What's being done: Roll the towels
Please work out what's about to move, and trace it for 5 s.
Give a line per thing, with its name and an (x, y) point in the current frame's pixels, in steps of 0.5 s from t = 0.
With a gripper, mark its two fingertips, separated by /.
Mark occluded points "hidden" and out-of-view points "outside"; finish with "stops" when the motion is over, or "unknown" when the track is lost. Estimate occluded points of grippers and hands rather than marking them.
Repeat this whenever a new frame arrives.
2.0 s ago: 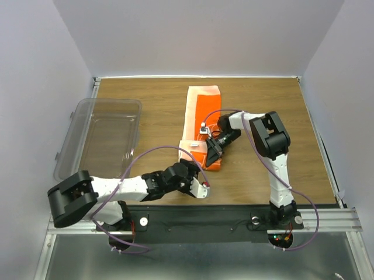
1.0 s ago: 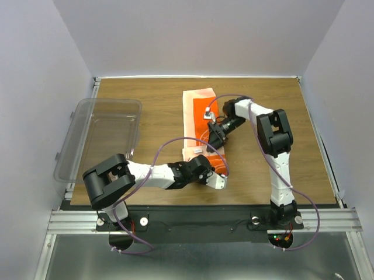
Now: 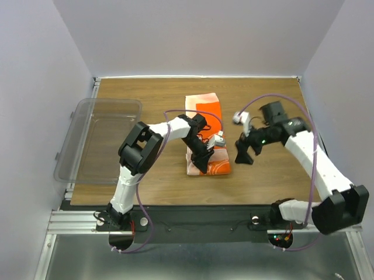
orange and peach towel: (206, 135) (206, 134) (205, 134) (204, 139) (203, 140) (203, 140) (203, 140) (203, 141) (204, 143) (204, 140) (204, 139)
robot's left gripper: (206, 171)/(206, 173) (206, 169)/(206, 171) (205, 169)/(205, 171) (191, 143)/(193, 152) (161, 119)/(172, 138) (185, 159)/(184, 180) (198, 162)/(195, 179) (197, 168)/(196, 172) (201, 170)/(201, 174) (204, 168)/(204, 171) (204, 167)/(204, 170)
robot's right gripper: (235, 160)/(242, 145) (215, 174)/(217, 155) (213, 169)/(213, 169) (210, 174)/(210, 174) (206, 173)/(206, 173) (207, 172)/(207, 172) (206, 172)/(207, 172) (206, 168)/(207, 169) (229, 124)/(235, 119) (237, 153)/(245, 139) (215, 176)/(216, 156)

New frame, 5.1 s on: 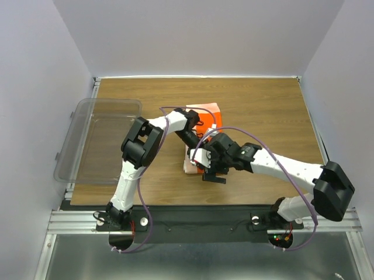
orange and peach towel: (204, 139) (203, 139) (202, 140) (201, 143) (200, 145) (199, 145) (200, 145) (202, 149) (202, 147) stops
robot's left gripper: (203, 166)/(203, 169) (202, 166)/(202, 169) (187, 145)/(189, 152) (171, 131)/(178, 145) (186, 156)/(186, 177) (197, 156)/(194, 174) (196, 163)/(195, 169) (199, 168)/(198, 175) (200, 163)/(201, 170) (201, 163)/(202, 167) (201, 163)/(202, 166)
robot's right gripper: (212, 178)/(213, 158) (209, 170)/(210, 164) (206, 171)/(206, 166) (202, 171)/(203, 168) (202, 169)/(203, 168) (203, 168)/(203, 168) (203, 165)/(204, 165) (224, 126)/(229, 121) (243, 146)/(250, 129) (221, 169)/(224, 150) (208, 173)/(210, 154)

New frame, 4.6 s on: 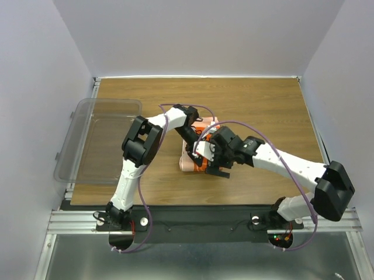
orange and peach towel: (202, 146) (201, 145) (201, 145) (199, 146) (197, 150) (196, 155) (196, 156) (196, 156) (196, 156) (196, 154) (196, 152)
robot's left gripper: (201, 163)/(202, 167) (201, 163)/(202, 166) (197, 160)/(198, 165) (166, 126)/(172, 138) (168, 149)/(171, 170) (190, 160)/(187, 180) (194, 160)/(191, 177) (194, 168)/(193, 172) (194, 169)/(194, 173) (193, 163)/(194, 167) (195, 158)/(195, 160)
robot's right gripper: (217, 172)/(220, 152) (208, 172)/(210, 155) (208, 162)/(208, 162) (208, 162)/(208, 160) (203, 166)/(203, 165) (204, 168)/(204, 168) (203, 169)/(204, 168) (203, 166)/(207, 166) (206, 149)/(213, 148) (218, 126)/(227, 124) (224, 142)/(232, 129)

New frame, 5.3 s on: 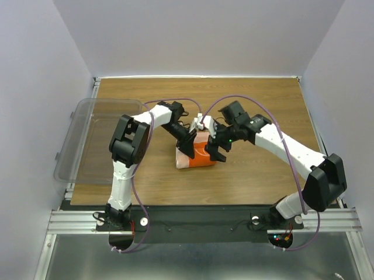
orange and peach towel: (196, 151) (196, 151) (194, 151) (190, 155) (190, 164) (191, 167) (191, 167) (193, 167) (195, 172) (190, 166) (169, 135)
robot's left gripper: (195, 157)/(195, 158) (195, 156)/(195, 158) (193, 154)/(193, 157) (164, 128)/(166, 134) (170, 144)/(171, 160) (192, 163)/(187, 182) (194, 164)/(191, 182) (196, 168)/(194, 178) (200, 171)/(197, 186) (201, 169)/(200, 177) (178, 147)/(179, 155)
robot's right gripper: (210, 158)/(214, 140) (202, 167)/(202, 147) (202, 161)/(202, 158) (196, 163)/(197, 160) (196, 169)/(196, 168) (197, 173)/(198, 173) (197, 172)/(198, 173) (199, 165)/(203, 166) (217, 141)/(223, 140) (227, 139)/(232, 137) (233, 134)/(240, 133)

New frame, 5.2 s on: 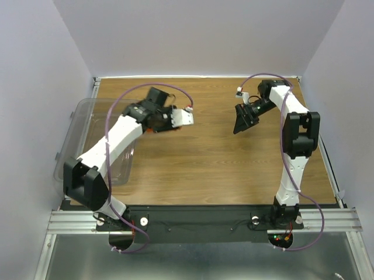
orange and peach towel: (159, 121) (119, 108) (107, 129) (107, 155) (103, 165) (101, 169) stops
robot's left gripper: (164, 118)/(165, 127) (116, 111)/(118, 120) (111, 117)/(111, 126) (114, 153)/(115, 161) (108, 163)/(109, 171) (106, 167)/(106, 174) (104, 163)/(104, 176) (101, 158)/(101, 175) (99, 156)/(100, 175) (101, 96)/(112, 119) (156, 81)/(173, 94)
robot's right gripper: (234, 133)/(241, 131) (234, 133)/(241, 131) (234, 133)/(241, 132) (234, 133)/(242, 132) (234, 131)/(243, 130) (234, 131)/(243, 129) (234, 131)/(244, 129) (234, 131)/(243, 129) (234, 131)/(243, 129) (237, 127)/(245, 123) (253, 116)/(267, 114)

